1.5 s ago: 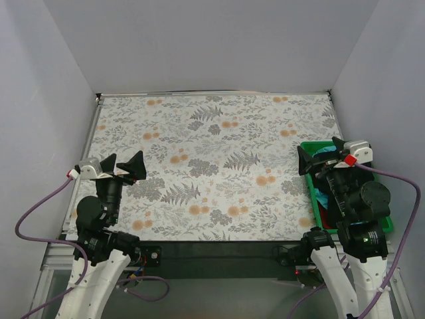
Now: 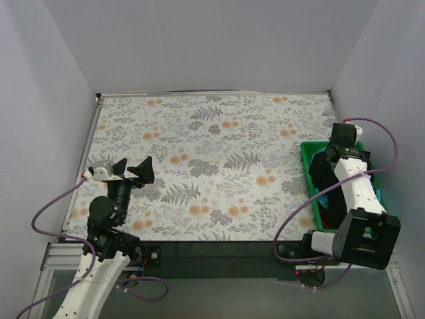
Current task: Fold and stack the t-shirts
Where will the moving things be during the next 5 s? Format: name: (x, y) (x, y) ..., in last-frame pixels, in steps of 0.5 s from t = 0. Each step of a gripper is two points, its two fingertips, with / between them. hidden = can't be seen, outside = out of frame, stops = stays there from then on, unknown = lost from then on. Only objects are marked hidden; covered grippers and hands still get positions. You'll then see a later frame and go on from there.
black t-shirt with blue star print: (339, 185) (286, 180) (233, 174) (190, 169) (190, 169) (190, 169) (191, 169) (193, 167) (195, 166) (200, 161) (195, 147)
robot's left gripper: (125, 158)/(151, 155) (127, 157)/(153, 155) (133, 157)/(158, 157) (146, 167)/(169, 163) (150, 173)/(172, 167) (157, 175)/(179, 172) (166, 180)/(183, 179) (173, 176)/(187, 177) (182, 177)/(185, 177) (152, 148)/(154, 147) (123, 111)/(126, 110)
robot's right gripper: (329, 163)/(330, 164) (266, 86)/(266, 86) (234, 119)/(247, 117) (220, 164)/(232, 157) (188, 170)/(195, 165) (189, 173)/(194, 170) (199, 171)/(199, 171) (206, 162)/(206, 162) (205, 163)/(206, 163) (248, 152)/(249, 152) (277, 144)/(278, 144)

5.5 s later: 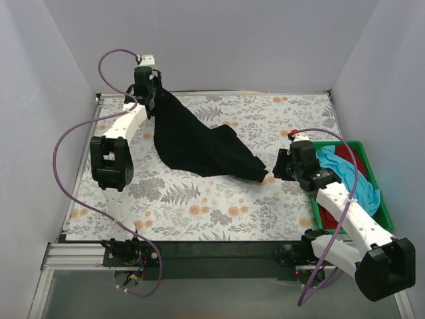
black t-shirt with blue star print: (199, 144) (197, 144) (197, 144) (188, 153) (184, 158) (184, 158) (189, 158) (198, 149) (203, 143) stops
robot's left gripper: (152, 88)/(161, 88) (150, 120)/(170, 116) (150, 167)/(170, 163) (139, 170)/(160, 165) (154, 170)/(171, 166) (175, 187)/(185, 185) (179, 186)/(182, 186) (173, 180)/(175, 179) (172, 143)/(175, 143) (175, 175)/(181, 172) (188, 184)/(195, 179)
robot's right gripper: (273, 170)/(280, 171) (221, 174)/(227, 168) (208, 178)/(213, 172) (171, 197)/(172, 195) (203, 164)/(207, 161) (218, 170)/(223, 169) (216, 170)/(216, 169) (273, 124)/(273, 123) (267, 133)/(276, 132) (252, 159)/(262, 157) (253, 160)/(263, 157)

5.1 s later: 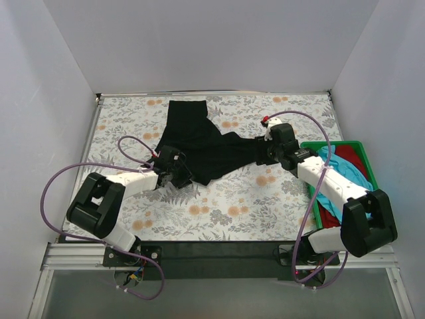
black t-shirt with blue star print: (204, 144) (205, 144) (209, 144) (208, 140) (208, 91) (211, 103) (214, 140) (211, 170) stops
robot's left gripper: (191, 182)/(196, 177) (194, 180)/(195, 178) (186, 173)/(188, 171) (178, 177)/(181, 175) (141, 81)/(143, 79) (113, 51)/(117, 50) (86, 32)/(91, 32) (153, 81)/(156, 81) (163, 111)/(166, 111) (148, 90)/(166, 85) (145, 136)/(158, 129)
robot's right gripper: (255, 157)/(265, 155) (262, 154)/(272, 154) (264, 136)/(274, 137) (266, 141)/(267, 141) (281, 76)/(282, 76) (307, 62)/(308, 62) (328, 56)/(329, 55) (282, 80)/(283, 80) (269, 112)/(269, 111) (276, 101)/(289, 100) (239, 144)/(249, 140)

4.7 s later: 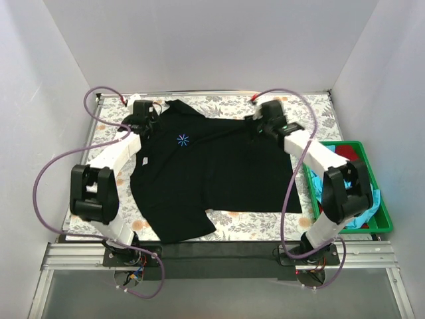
robot's left gripper: (145, 134)/(158, 127) (141, 169)/(157, 160) (137, 169)/(153, 160) (137, 168)/(152, 160) (137, 169)/(153, 160) (138, 170)/(153, 161) (138, 170)/(154, 162) (138, 170)/(154, 162) (138, 170)/(154, 162) (143, 175)/(157, 166) (139, 185)/(150, 174)
robot's right gripper: (244, 138)/(255, 136) (196, 216)/(198, 204) (187, 239)/(185, 228) (183, 214)/(183, 213) (182, 203)/(183, 196) (176, 202)/(178, 193) (176, 196)/(177, 193) (175, 200)/(175, 199) (166, 235)/(163, 227) (240, 187)/(249, 182) (264, 191)/(275, 191)

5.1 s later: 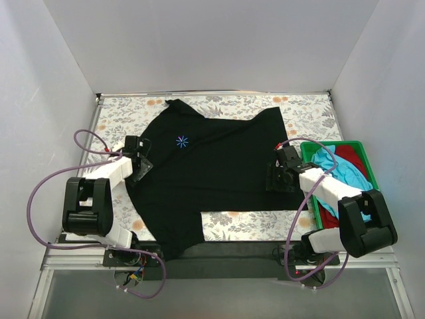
black t-shirt with blue star print: (210, 171) (210, 169) (209, 172) (208, 174) (207, 181) (206, 188) stops
robot's left gripper: (136, 182)/(147, 171) (136, 181)/(147, 170) (133, 166)/(148, 151) (147, 153)/(157, 145) (138, 178)/(148, 167) (135, 146)/(150, 133) (140, 142)/(155, 134) (157, 140)/(169, 132) (159, 138)/(167, 132) (163, 137)/(165, 136) (179, 113)/(181, 112)
robot's right gripper: (267, 189)/(279, 190) (269, 190)/(281, 191) (268, 167)/(280, 167) (261, 157)/(272, 157) (266, 176)/(277, 177) (265, 135)/(275, 135) (268, 133)/(275, 132) (266, 141)/(274, 140) stops

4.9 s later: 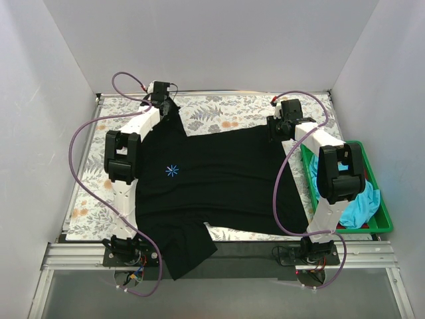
black t-shirt with blue star print: (206, 185) (206, 185) (206, 185) (206, 185) (206, 185) (206, 185) (206, 185) (206, 184) (208, 177) (210, 171) (210, 171)
robot's left gripper: (176, 114)/(178, 112) (179, 118)/(194, 107) (134, 125)/(149, 116) (130, 142)/(144, 135) (130, 144)/(145, 137) (131, 145)/(146, 138) (134, 145)/(143, 141) (141, 140)/(143, 139) (146, 125)/(148, 124) stops
robot's right gripper: (268, 139)/(275, 138) (270, 136)/(278, 136) (276, 130)/(283, 130) (276, 128)/(280, 128) (272, 124)/(279, 125) (274, 124)/(275, 124) (274, 124)/(274, 124) (275, 124)/(275, 124) (285, 109)/(286, 109) (288, 109)/(289, 109) (291, 107)/(292, 107)

